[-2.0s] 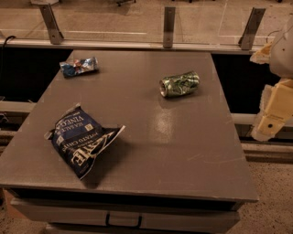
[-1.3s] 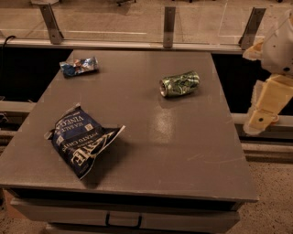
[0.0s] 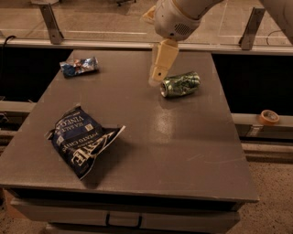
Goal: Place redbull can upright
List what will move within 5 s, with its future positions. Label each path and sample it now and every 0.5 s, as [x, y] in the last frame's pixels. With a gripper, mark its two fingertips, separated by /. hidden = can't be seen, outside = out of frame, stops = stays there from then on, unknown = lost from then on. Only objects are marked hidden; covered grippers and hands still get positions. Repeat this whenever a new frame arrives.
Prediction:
crumpled blue and silver Red Bull can: [79, 67] [79, 67] [79, 67] [79, 67] [79, 67] [79, 67] [78, 68] [83, 58] [87, 49] [91, 42] [92, 42]
robot gripper: [153, 83]/[143, 18] [126, 78]/[113, 17] [95, 76]/[80, 21] [78, 79]/[70, 29] [73, 83]/[70, 41] [74, 85]/[72, 51] [73, 82]/[73, 63] [77, 69]/[77, 54] [80, 55]/[81, 45] [83, 46]/[84, 38] [83, 45]/[85, 38]

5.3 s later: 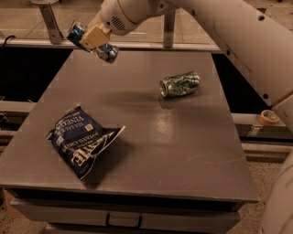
crumpled blue and silver Red Bull can: [92, 42] [87, 46] [88, 49] [101, 54] [107, 53] [113, 64] [122, 77] [130, 89] [131, 98] [137, 102] [148, 101]
robot gripper: [83, 45]/[85, 37] [77, 47]/[81, 38] [77, 48]/[82, 39] [91, 52]/[97, 42] [97, 51]/[103, 40] [105, 63]/[111, 52] [115, 76]/[122, 65] [124, 89]/[131, 77] [126, 99]/[133, 86] [130, 104]/[139, 88] [134, 117]/[152, 83]

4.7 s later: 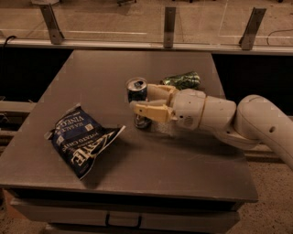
crumpled blue and silver Red Bull can: [139, 103] [153, 101] [155, 102] [151, 103] [148, 100] [147, 97] [150, 99] [150, 105] [153, 107] [155, 109] [155, 109]
robot gripper: [131, 106]/[141, 89] [135, 123]/[157, 80] [132, 119]/[153, 77] [125, 106]/[142, 75] [122, 98]/[137, 70] [123, 94]/[134, 70] [128, 91]/[135, 74] [128, 103]/[136, 78] [131, 116]/[146, 72] [137, 124]/[156, 67] [146, 123]/[166, 64]

